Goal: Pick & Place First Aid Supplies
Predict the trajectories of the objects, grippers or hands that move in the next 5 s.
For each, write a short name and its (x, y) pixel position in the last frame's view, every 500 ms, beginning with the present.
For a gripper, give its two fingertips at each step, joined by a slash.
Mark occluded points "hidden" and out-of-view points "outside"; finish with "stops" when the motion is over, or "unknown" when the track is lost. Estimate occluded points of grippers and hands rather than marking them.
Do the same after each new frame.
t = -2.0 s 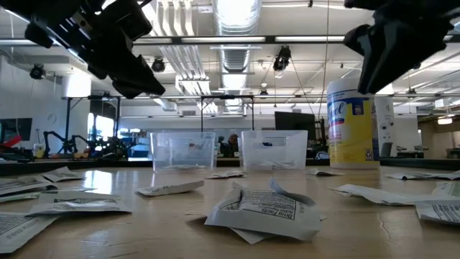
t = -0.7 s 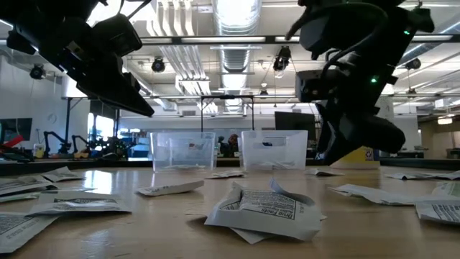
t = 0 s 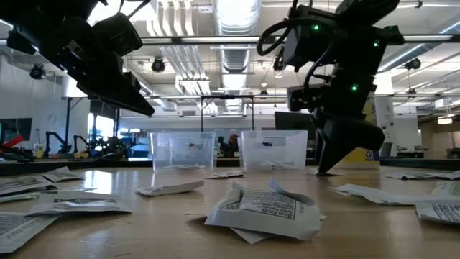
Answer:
small white packet: (324, 173) (323, 173) (321, 172) (303, 150) (265, 101) (266, 97) (273, 121) (274, 128) (274, 143) (276, 165) (276, 165)
robot's right gripper: (321, 172)/(319, 165) (321, 176)/(320, 172) (320, 174)/(320, 174) (304, 139)/(304, 139) (262, 86)/(262, 86) (268, 92)/(268, 92) (272, 114)/(272, 114) (272, 125)/(272, 125) (270, 130)/(271, 130) (266, 121)/(270, 121) (277, 101)/(280, 102)

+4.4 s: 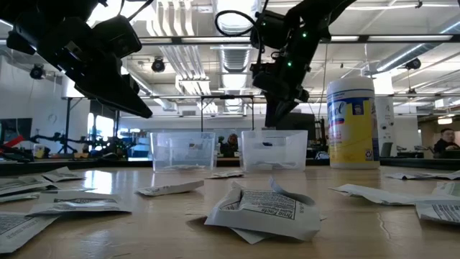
white printed sachet: (63, 175) (63, 175) (63, 175) (63, 175) (63, 175) (63, 175) (64, 176) (60, 176) (69, 166) (116, 136) (149, 111)
robot's left gripper: (148, 113)/(144, 109) (147, 115)/(142, 109) (130, 130)/(124, 125) (91, 129)/(87, 125) (57, 145)/(63, 143) (61, 162)/(69, 160) (60, 172)/(66, 170) (63, 171)/(65, 171) (72, 163)/(72, 163) (123, 130)/(123, 130) (150, 103)/(150, 103)
robot's right gripper: (267, 125)/(271, 125) (276, 103)/(279, 104) (284, 98)/(285, 99) (282, 101)/(283, 104) (279, 105)/(280, 107) (277, 102)/(277, 105) (277, 102)/(277, 105) (277, 102)/(277, 105) (277, 102)/(277, 105) (267, 93)/(268, 96) (252, 75)/(252, 79)

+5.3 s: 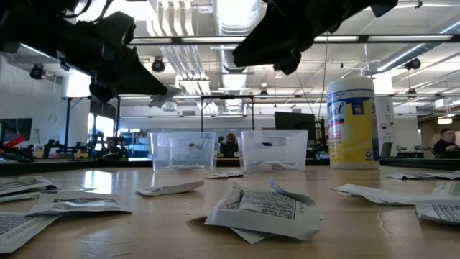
white printed sachet: (165, 97) (188, 90) (209, 81) (217, 75) (220, 79) (224, 85) (230, 92) (243, 101) (257, 110) (268, 126) (275, 144)
robot's left gripper: (165, 90)/(165, 90) (186, 83)/(186, 83) (207, 75)/(207, 75) (213, 64)/(213, 64) (212, 64)/(212, 64) (208, 64)/(208, 64) (189, 63)/(189, 63) (183, 58)/(183, 58) (182, 62)/(182, 62) (180, 65)/(180, 65) (178, 69)/(178, 69)
robot's right gripper: (234, 57)/(235, 63) (222, 54)/(227, 63) (218, 62)/(226, 70) (221, 68)/(228, 75) (227, 79)/(227, 79) (234, 91)/(234, 91) (243, 89)/(243, 89) (258, 75)/(258, 75) (262, 111)/(262, 111) (271, 129)/(271, 129) (277, 134)/(277, 134)

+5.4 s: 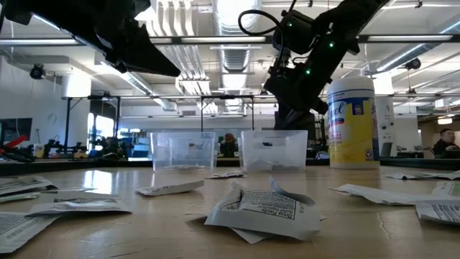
robot's left gripper: (177, 72)/(177, 72) (174, 77)/(174, 77) (161, 91)/(159, 83) (104, 111)/(98, 96) (42, 118)/(33, 100) (22, 74)/(10, 53) outside outside outside outside outside
robot's right gripper: (275, 132)/(280, 133) (274, 105)/(278, 108) (281, 82)/(282, 86) (290, 73)/(290, 77) (289, 73)/(289, 76) stops

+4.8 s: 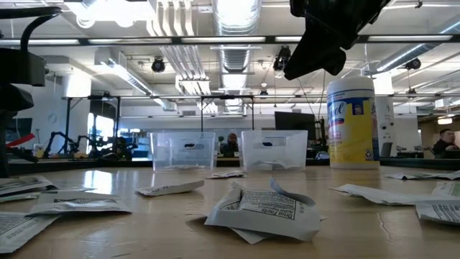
white printed sachet: (22, 183) (27, 181) (39, 175) (78, 126) (108, 92) (146, 52) (180, 26) (198, 14) (207, 3) (213, 0) (214, 1)
robot's left gripper: outside outside (9, 168)/(9, 168) (53, 113)/(52, 113) (81, 80)/(81, 80) (115, 35)/(115, 35) (155, 21)/(155, 21) (173, 10)/(173, 10) outside outside outside
robot's right gripper: (286, 74)/(287, 77) (286, 73)/(287, 77) (286, 72)/(287, 76) (289, 61)/(289, 66) (258, 55)/(258, 62) (234, 18)/(232, 29) (234, 1)/(229, 10) outside/(228, 5) outside outside outside

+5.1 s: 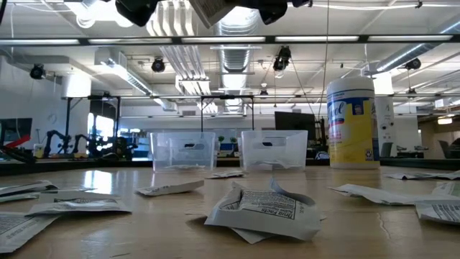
white printed sachet: (214, 1) (227, 36) (244, 70) (253, 85) (259, 102) (265, 119) (263, 138) (262, 165) stops
robot's left gripper: outside outside (177, 26)/(170, 12) (174, 31)/(167, 18) (165, 30)/(160, 19) (162, 36)/(157, 25) (145, 64)/(141, 55) (112, 91)/(106, 81) (58, 101)/(46, 87) outside outside
robot's right gripper: (226, 1)/(226, 1) (244, 48)/(244, 48) (251, 71)/(251, 71) (260, 80)/(260, 80) (265, 99)/(265, 99) (270, 116)/(270, 116) (273, 122)/(273, 122) (272, 122)/(275, 122) (271, 120)/(276, 119) (268, 104)/(272, 105) (268, 98)/(270, 99)

